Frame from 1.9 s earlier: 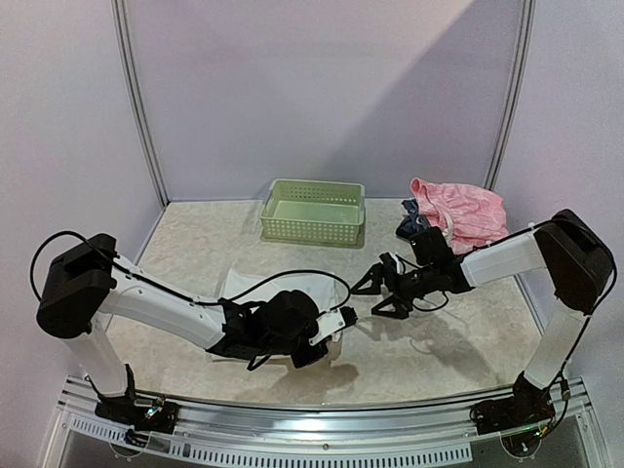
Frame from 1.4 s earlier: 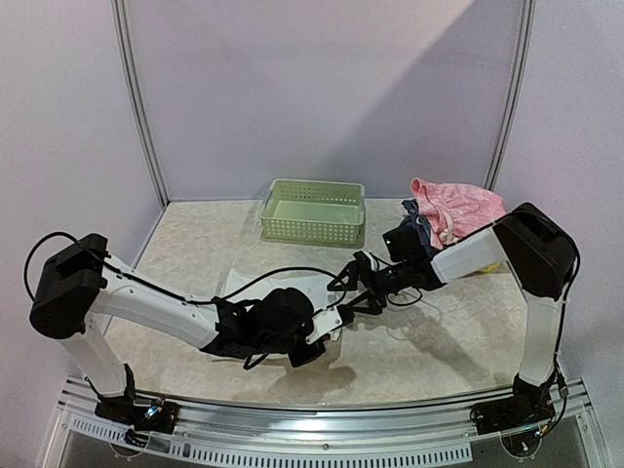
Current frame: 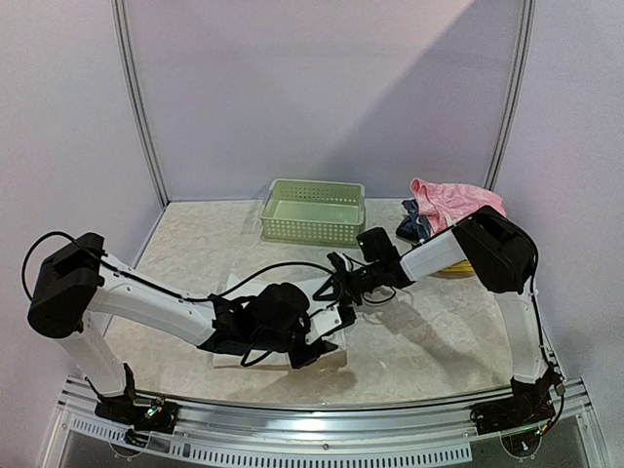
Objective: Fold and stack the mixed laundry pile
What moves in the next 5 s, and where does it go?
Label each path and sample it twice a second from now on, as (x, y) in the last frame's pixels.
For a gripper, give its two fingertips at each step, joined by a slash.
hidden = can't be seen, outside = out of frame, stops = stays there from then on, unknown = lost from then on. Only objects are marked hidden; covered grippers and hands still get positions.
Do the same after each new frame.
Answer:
folded white cloth: (281, 322) (288, 323) (298, 325) (304, 327) (306, 327) (311, 325) (323, 319) (352, 300) (382, 270) (403, 237) (418, 208)
robot's left gripper: (331, 335)/(336, 348) (333, 328)/(344, 368) (302, 294)/(309, 301) (274, 293)/(276, 294) (258, 290)/(262, 291) (232, 287)/(247, 289) (212, 286)/(244, 293) (200, 284)/(235, 292) stops
robot's right gripper: (316, 298)/(317, 299) (325, 299)/(326, 300) (338, 302)/(340, 302) (342, 304)/(343, 305) (343, 303)/(344, 303) (348, 300)/(349, 301) (356, 286)/(358, 286) (376, 262)/(377, 262) (399, 229)/(401, 228) (416, 184)/(418, 183) (427, 164)/(429, 163)

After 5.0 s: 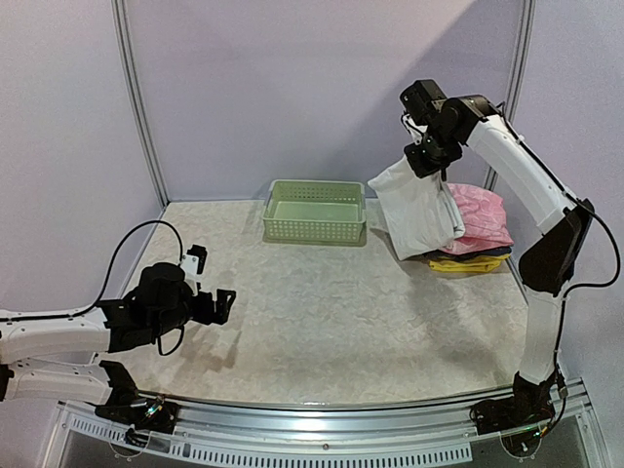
folded white cloth: (417, 209) (430, 197) (451, 188) (459, 192) (458, 197) (457, 201) stops
robot's left gripper: (201, 286)/(235, 295) (201, 287)/(235, 295) (202, 289)/(236, 299) (202, 291)/(236, 301) (202, 291)/(237, 302) (202, 291)/(237, 301) (202, 291)/(237, 301) (202, 291)/(237, 301) (200, 289)/(235, 299) (194, 284)/(230, 292) (191, 252)/(229, 258)
robot's right gripper: (426, 166)/(428, 165) (441, 151)/(443, 150) (471, 141)/(473, 141) (483, 148)/(484, 147) (478, 165)/(480, 164) (485, 176)/(486, 175) (491, 178)/(493, 177) (488, 180)/(506, 165) (468, 171)/(494, 155) (438, 163)/(472, 153) (409, 182)/(446, 174)

